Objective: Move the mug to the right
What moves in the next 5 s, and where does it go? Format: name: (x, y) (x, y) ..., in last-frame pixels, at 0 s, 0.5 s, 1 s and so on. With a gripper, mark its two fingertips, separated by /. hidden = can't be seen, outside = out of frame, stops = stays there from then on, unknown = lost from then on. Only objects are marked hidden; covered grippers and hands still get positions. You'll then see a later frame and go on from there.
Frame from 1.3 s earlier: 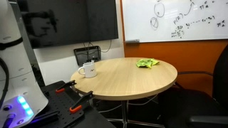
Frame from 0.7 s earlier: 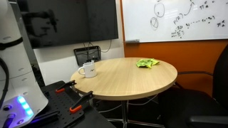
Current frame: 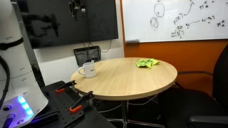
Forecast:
white mug: (89, 70) (89, 70) (89, 70) (89, 70) (89, 70) (89, 70) (89, 70) (92, 67) (101, 65) (109, 68) (113, 71)
gripper: (85, 17)/(77, 21) (87, 43)/(82, 42) (89, 57)/(85, 55) (88, 64)/(84, 60) (91, 68)/(88, 64) (91, 71)/(90, 68) (92, 71)/(91, 71) (94, 68)/(93, 67) (103, 65)/(103, 65) (112, 69)/(112, 68) (115, 72)/(115, 72)

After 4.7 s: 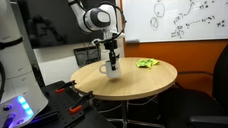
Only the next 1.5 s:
white mug: (112, 69) (113, 72) stops
gripper: (114, 70)/(114, 69) (115, 73)/(115, 73) (115, 75)/(115, 74) (116, 67)/(113, 64)

